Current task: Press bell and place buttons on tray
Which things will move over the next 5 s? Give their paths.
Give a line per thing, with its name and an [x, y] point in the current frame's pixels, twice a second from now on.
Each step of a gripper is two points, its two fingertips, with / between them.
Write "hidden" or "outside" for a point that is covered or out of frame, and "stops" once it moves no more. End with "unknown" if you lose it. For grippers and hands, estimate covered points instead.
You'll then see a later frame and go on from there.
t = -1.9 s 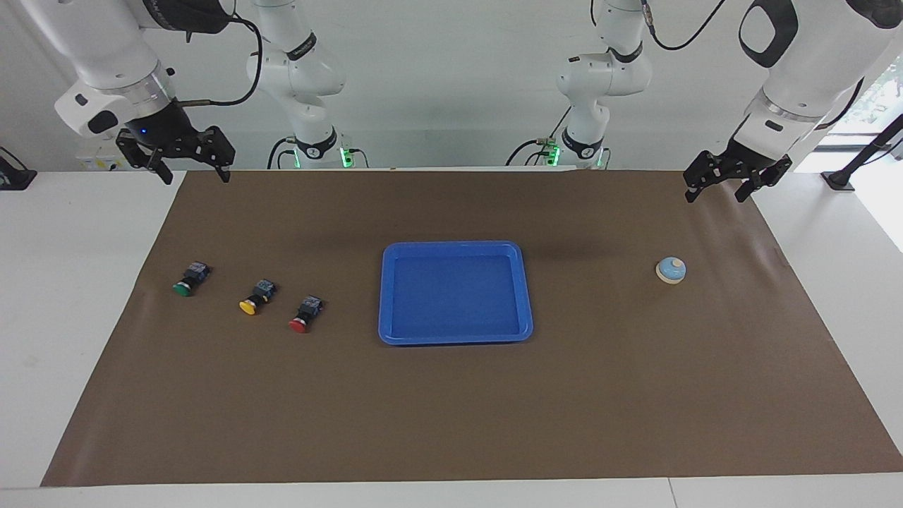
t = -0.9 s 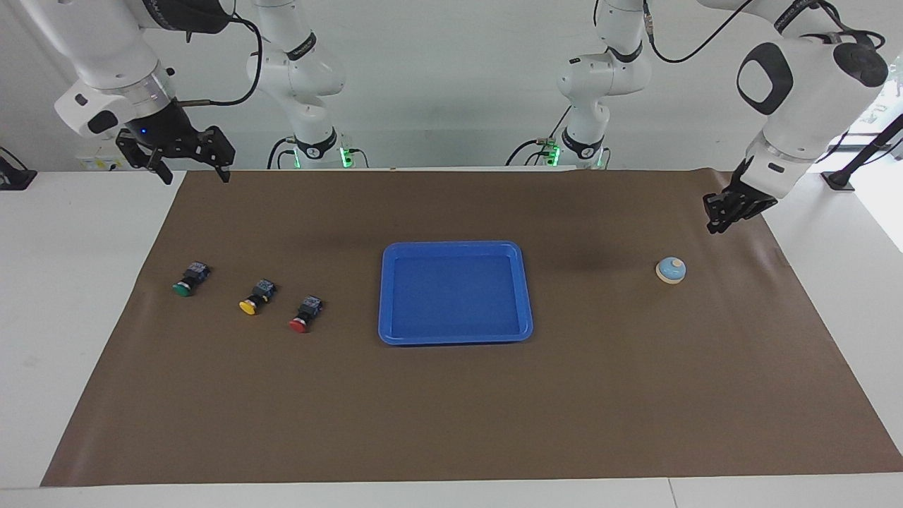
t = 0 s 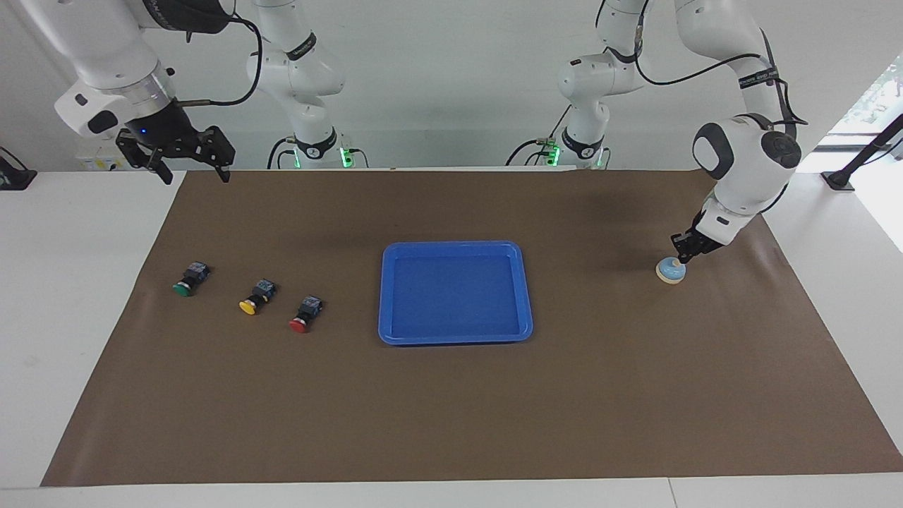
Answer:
red push button: [306, 313] [306, 313] [306, 313] [306, 313] [306, 313] [306, 313] [306, 313] [305, 313] [304, 312] [332, 299] [400, 294]
robot's left gripper: [686, 260]/[686, 260] [682, 263]/[685, 262] [694, 220]/[731, 219] [686, 195]/[729, 194] [683, 203]/[726, 202] [681, 199]/[724, 198] stops
robot's right gripper: [170, 179]/[224, 178] [170, 179]/[224, 178] [173, 177]/[226, 176] [181, 179]/[233, 178] [228, 207]/[276, 210] [266, 269]/[306, 277] [289, 291]/[324, 299] [290, 307]/[324, 315] [299, 311]/[314, 315] [324, 295]/[342, 299] [394, 290]/[411, 290]

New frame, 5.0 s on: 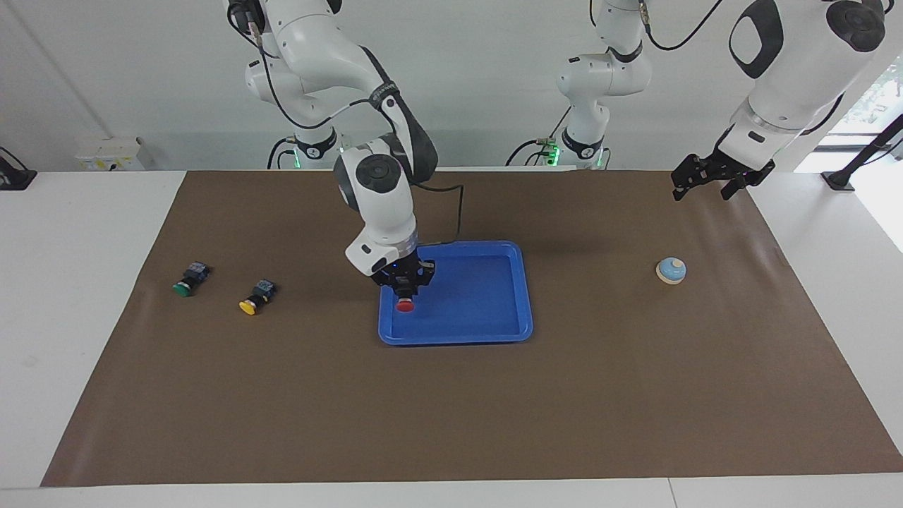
yellow push button: [258, 296] [258, 296] [258, 296] [258, 296] [258, 296] [258, 296] [258, 296] [255, 298] [323, 291] [388, 287] [434, 294]
robot's right gripper: [396, 291]/[414, 291] [403, 301]/[419, 300] [381, 292]/[418, 295] [283, 284]/[322, 295] [222, 290]/[258, 300] [237, 286]/[270, 296] [247, 286]/[272, 292] [253, 289]/[268, 293] [298, 283]/[316, 285] [386, 276]/[404, 277] [442, 286]/[459, 286]

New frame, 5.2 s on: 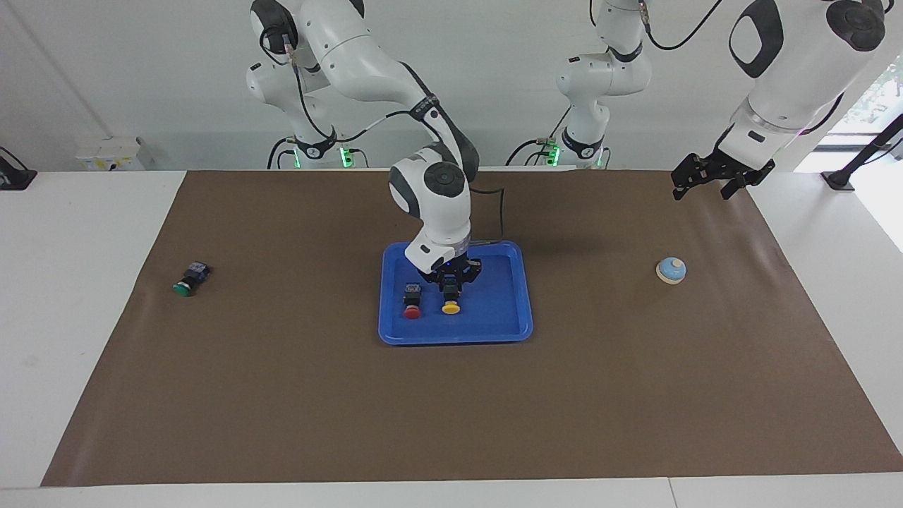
green push button: [190, 279] [190, 279] [190, 279] [190, 279] [190, 279] [190, 279] [190, 279] [190, 280] [184, 281] [181, 284] [227, 291]
robot's right gripper: [443, 289]/[459, 289] [438, 287]/[456, 288] [410, 271]/[449, 278] [283, 274]/[325, 285] [192, 276]/[232, 284] [165, 267]/[201, 275] [166, 260]/[200, 269] [173, 264]/[204, 272] [181, 272]/[196, 274] [183, 274]/[199, 277] [246, 281]/[264, 284]

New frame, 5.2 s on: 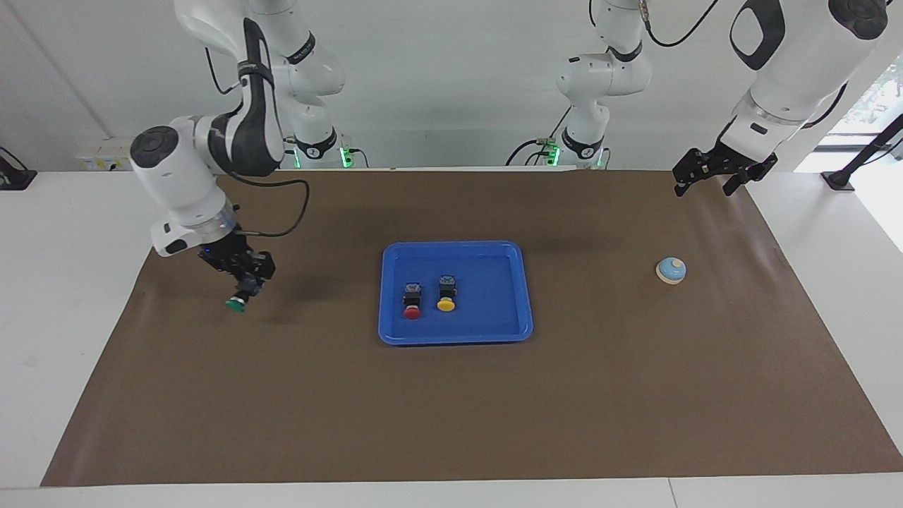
green push button: [243, 294] [377, 275] [435, 279] [483, 284] stops
robot's right gripper: [294, 277]/[312, 280] [396, 259]/[415, 260] [465, 269]/[483, 269] [477, 276]/[494, 275] [474, 280]/[491, 278] [470, 279]/[494, 276] [462, 278]/[499, 274] [398, 293]/[438, 298] [317, 262]/[360, 270] [270, 233]/[316, 239] [227, 195]/[275, 200]

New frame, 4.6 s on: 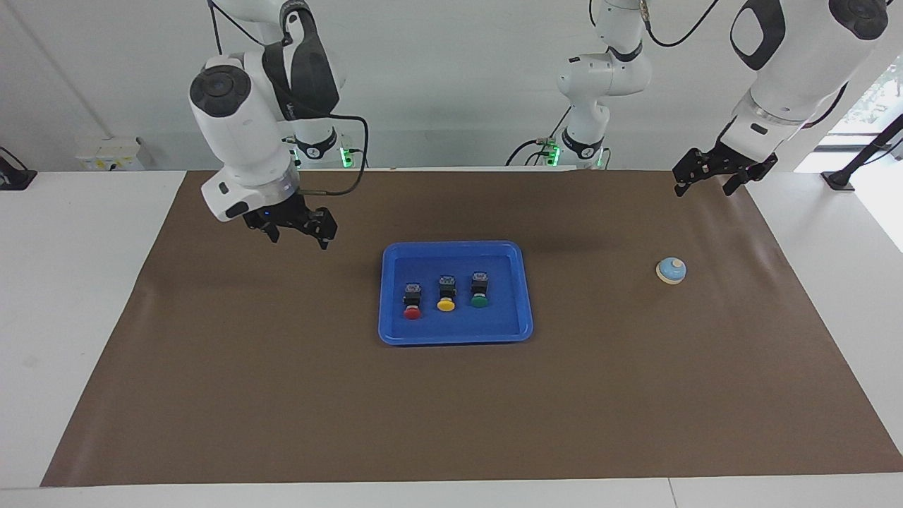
robot's left gripper: [683, 191]/[728, 189] [683, 191]/[728, 188] [683, 190]/[728, 188] [691, 193]/[713, 192] [707, 199]/[707, 199] [704, 241]/[705, 240] [693, 265]/[693, 265] [687, 266]/[687, 266] [713, 230]/[714, 230] [685, 205]/[711, 204] [688, 205]/[730, 202]
robot's right gripper: [258, 224]/[305, 229] [221, 185]/[269, 190] [212, 179]/[261, 185] stops

